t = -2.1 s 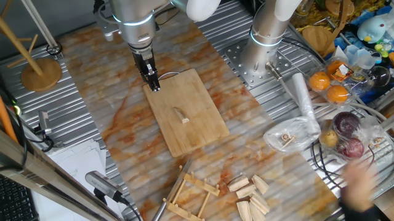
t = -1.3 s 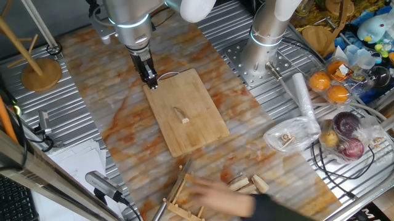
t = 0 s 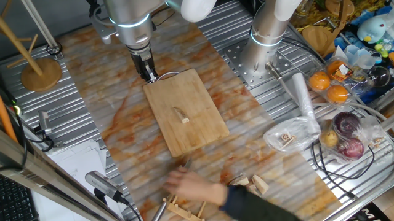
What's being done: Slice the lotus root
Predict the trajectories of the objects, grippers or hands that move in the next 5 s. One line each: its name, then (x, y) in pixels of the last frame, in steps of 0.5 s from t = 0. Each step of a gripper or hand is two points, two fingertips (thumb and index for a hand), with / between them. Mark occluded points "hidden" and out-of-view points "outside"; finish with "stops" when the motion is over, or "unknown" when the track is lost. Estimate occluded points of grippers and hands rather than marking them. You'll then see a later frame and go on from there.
human hand: (172, 192)/(163, 186) (218, 173)/(215, 148) outside outside outside outside outside outside outside outside outside
gripper: (149, 83)/(149, 83) (149, 83)/(149, 83) (152, 89)/(152, 89) (157, 96)/(157, 96) (157, 103)/(157, 103) (158, 102)/(158, 102) (157, 103)/(157, 103) (158, 103)/(158, 103) (159, 105)/(159, 105) (169, 130)/(165, 127) (176, 147)/(169, 142)

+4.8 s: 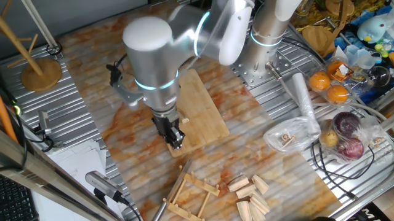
gripper: (176, 146)/(169, 140) (175, 145)/(171, 142) (175, 145)/(170, 143) (176, 147)/(171, 144) (177, 170)/(172, 167) (179, 172)/(174, 169) (180, 176)/(175, 173) (181, 180)/(176, 177) (182, 183)/(177, 180) (182, 185)/(178, 182) (186, 188)/(176, 182)

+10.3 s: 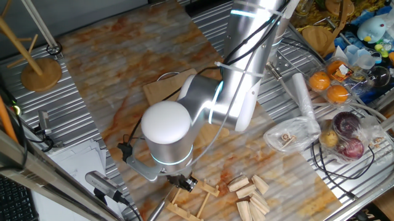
steel cleaver knife: (175, 188) (176, 187) (179, 180) (178, 164) (177, 144) (176, 128) (181, 119) (184, 115) stops
gripper: (182, 185)/(182, 185) (184, 181)/(184, 181) (188, 176)/(188, 175) (187, 161)/(187, 160) (185, 136)/(185, 136) (185, 122)/(184, 121) (190, 114)/(189, 114) stops

